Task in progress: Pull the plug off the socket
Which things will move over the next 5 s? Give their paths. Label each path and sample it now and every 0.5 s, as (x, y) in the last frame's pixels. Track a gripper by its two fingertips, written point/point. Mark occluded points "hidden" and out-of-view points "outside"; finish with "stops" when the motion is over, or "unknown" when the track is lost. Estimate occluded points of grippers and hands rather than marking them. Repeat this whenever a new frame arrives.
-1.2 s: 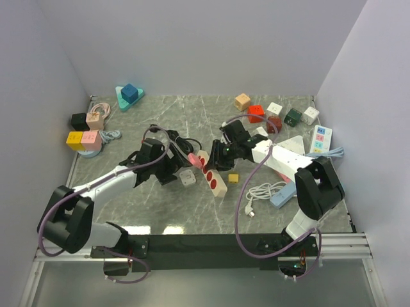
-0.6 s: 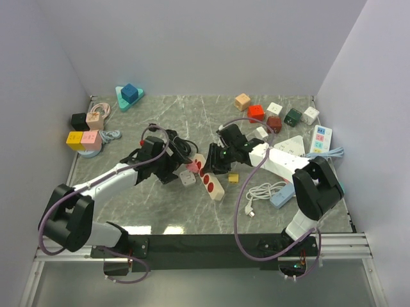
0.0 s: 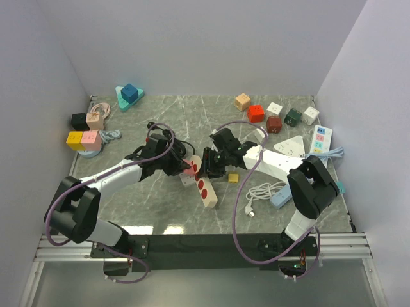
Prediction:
beige power strip with red sockets: (202, 181) (201, 185) (199, 185) (201, 181) (217, 177) (223, 161) (252, 142) (288, 165) (310, 179) (300, 188) (301, 202)
pink plug: (188, 169) (188, 166) (187, 167) (186, 160) (186, 147) (181, 167) (187, 166) (199, 164) (207, 163) stops
flat white plug: (188, 178) (188, 178) (188, 178) (188, 178) (188, 178) (188, 178) (188, 178) (188, 178) (188, 178) (190, 177) (195, 173)
teal power strip: (327, 191) (327, 191) (327, 191) (327, 191) (327, 191) (326, 191) (324, 191) (324, 192) (324, 193) (322, 197) (321, 204)
robot's left gripper: (188, 169)/(190, 167) (188, 168)/(190, 165) (187, 168)/(189, 166) (185, 164)/(187, 162) (185, 148)/(188, 147) (181, 172)/(183, 170) (184, 169)/(188, 168) (188, 174)/(195, 171) (180, 169)/(197, 162) (179, 177)/(179, 177) (187, 182)/(187, 182)
robot's right gripper: (197, 176)/(204, 178) (190, 180)/(202, 182) (190, 182)/(200, 183) (194, 176)/(205, 175) (214, 174)/(224, 173) (214, 157)/(219, 157) (252, 127)/(258, 129) (310, 156)/(317, 162) (309, 178)/(314, 185) (297, 165)/(310, 182) (285, 151)/(300, 167)

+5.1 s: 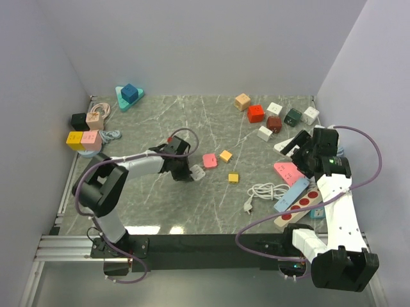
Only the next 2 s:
pink plug: (209, 161) (227, 136) stops
flat white plug: (197, 172) (222, 149) stops
small orange-yellow plug: (225, 155) (234, 153) stops
robot's left gripper: (191, 179)/(191, 179) (220, 158)/(220, 158) (203, 157)/(221, 153) (171, 142)/(192, 138) (137, 148)/(160, 140)
robot's right gripper: (283, 152)/(298, 167) (274, 162)/(290, 175) (271, 159)/(289, 170) (272, 142)/(290, 151) (270, 142)/(289, 148)

